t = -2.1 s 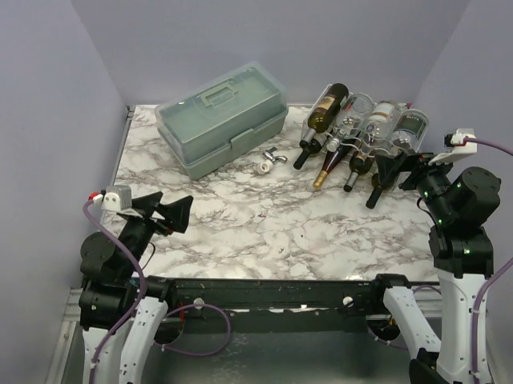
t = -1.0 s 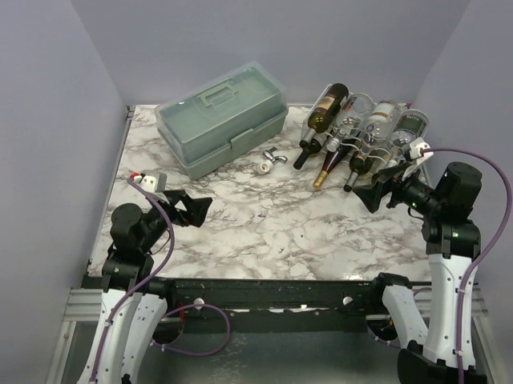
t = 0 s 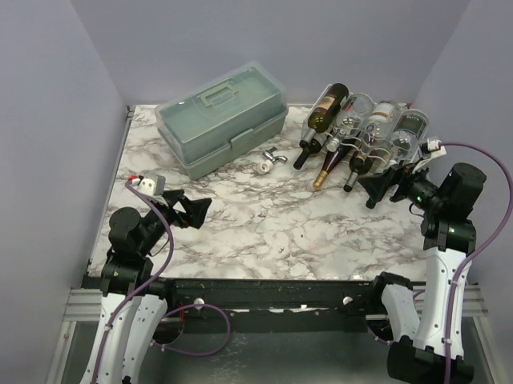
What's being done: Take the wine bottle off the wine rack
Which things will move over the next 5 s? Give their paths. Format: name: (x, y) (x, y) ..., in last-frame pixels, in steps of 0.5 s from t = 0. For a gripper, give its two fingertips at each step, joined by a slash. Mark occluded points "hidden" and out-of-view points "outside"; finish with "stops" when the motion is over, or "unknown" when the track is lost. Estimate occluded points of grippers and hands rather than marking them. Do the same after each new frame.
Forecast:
robot's right gripper: (361, 177)/(384, 170) (368, 173)/(391, 169) (371, 169)/(392, 168) (373, 158)/(392, 160) (391, 151)/(414, 164) (394, 154)/(413, 170) (396, 153)/(410, 166) (390, 152)/(401, 163) (389, 152)/(397, 161) (386, 153)/(393, 161) (385, 155)/(391, 161)

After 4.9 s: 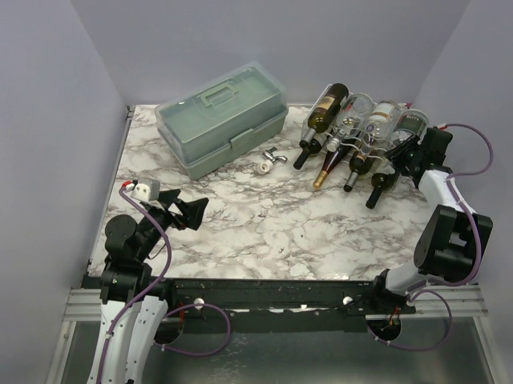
clear bottle with dark label: (406, 136) (406, 136) (403, 142) (406, 143) (409, 143) (406, 140) (400, 135) (388, 134) (358, 148) (339, 163) (327, 179)
robot's left gripper: (180, 189)/(207, 197) (180, 189)/(207, 197) (180, 188)/(206, 197) (180, 189)/(206, 197) (180, 189)/(206, 197) (180, 189)/(206, 197) (180, 189)/(207, 197) (181, 189)/(207, 197) (194, 190)/(217, 203) (224, 202)/(243, 224) (254, 218)/(266, 251)
robot's right gripper: (385, 154)/(391, 161) (385, 155)/(391, 161) (385, 159)/(391, 166) (391, 159)/(397, 166) (392, 161)/(398, 168) (391, 160)/(398, 166) (388, 160)/(395, 165) (377, 161)/(385, 164) (356, 175)/(363, 175) (340, 196)/(347, 193) (338, 208)/(344, 203)

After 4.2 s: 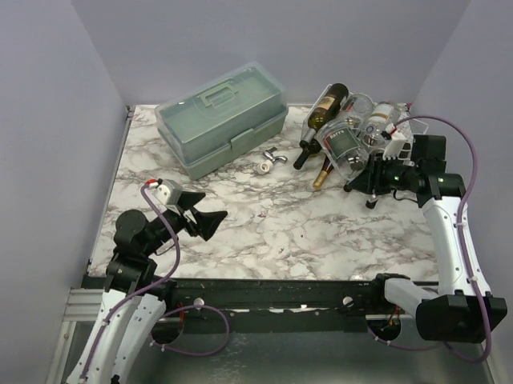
clear bottle with dark label: (346, 154) (334, 170) (322, 186) (309, 202) (313, 212) (313, 218) (313, 222) (313, 222) (313, 222) hidden hidden
robot's left gripper: (205, 193)/(227, 210) (237, 208)/(254, 234) (256, 221)/(266, 254) (247, 218)/(261, 251) (229, 215)/(246, 246) (218, 214)/(237, 244) (215, 215)/(234, 245) stops
robot's right gripper: (350, 184)/(357, 183) (337, 202)/(344, 199) (338, 216)/(343, 210) (338, 211)/(340, 202) (344, 209)/(343, 199) (349, 203)/(343, 194) (342, 206)/(335, 198) (337, 207)/(330, 200) (337, 216)/(313, 194) (325, 219)/(303, 194) (307, 224)/(293, 192)

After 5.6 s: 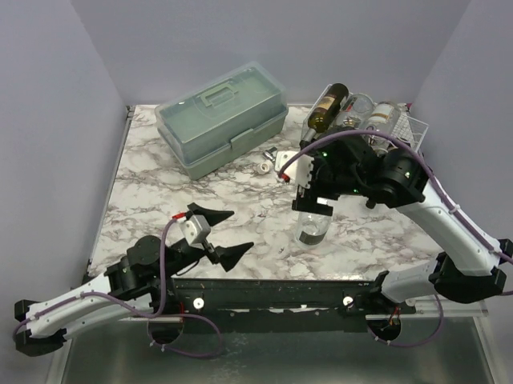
clear bottle with dark label: (313, 222) (313, 222) (313, 222) (314, 222) (315, 222) (315, 222) (316, 221) (317, 220) (317, 220) (296, 223) (246, 208)
robot's left gripper: (235, 214)/(254, 243) (257, 213)/(277, 236) (261, 205)/(283, 221) (277, 190)/(306, 203) (298, 202)/(322, 222) (311, 205)/(327, 225) (318, 202)/(329, 214) (321, 199)/(331, 211) (323, 202)/(330, 209) (304, 204)/(310, 211) (242, 187)/(250, 190)
robot's right gripper: (308, 201)/(314, 164) (327, 157)/(352, 136) (332, 164)/(354, 155) (330, 177)/(351, 168) stops

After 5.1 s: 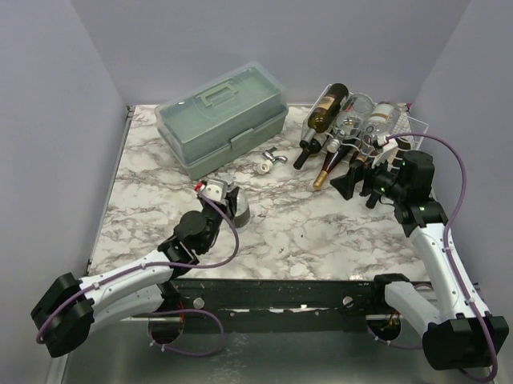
clear bottle with dark label: (235, 204) (197, 197) (178, 181) (160, 164) (144, 147) (141, 144) stops
robot's left gripper: (229, 183)/(238, 186) (177, 176)/(187, 174) (150, 170)/(158, 166) (132, 158)/(139, 153) (127, 139)/(135, 135) (122, 127)/(130, 123) (111, 125)/(135, 112) (102, 125)/(129, 108) (157, 156)/(183, 151) (183, 172)/(209, 178) (184, 174)/(210, 180)
robot's right gripper: (332, 180)/(354, 169) (332, 180)/(354, 169) (332, 180)/(353, 169) (332, 180)/(354, 169) (331, 181)/(353, 169) (329, 185)/(350, 173) (329, 187)/(349, 176) (328, 188)/(348, 175) (329, 187)/(348, 173) (339, 155)/(363, 158) (350, 148)/(372, 157)

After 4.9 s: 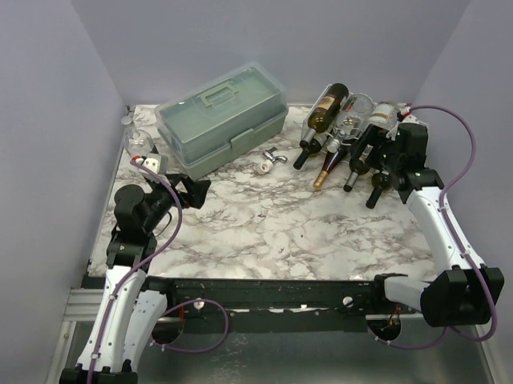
robot's right gripper: (351, 147)/(374, 156) (352, 149)/(371, 159) (352, 149)/(367, 160) (351, 150)/(363, 161) (353, 147)/(362, 158) (353, 146)/(362, 157) (356, 145)/(364, 155) (355, 145)/(362, 155) (356, 146)/(362, 154) (358, 147)/(363, 155) (353, 147)/(362, 158)

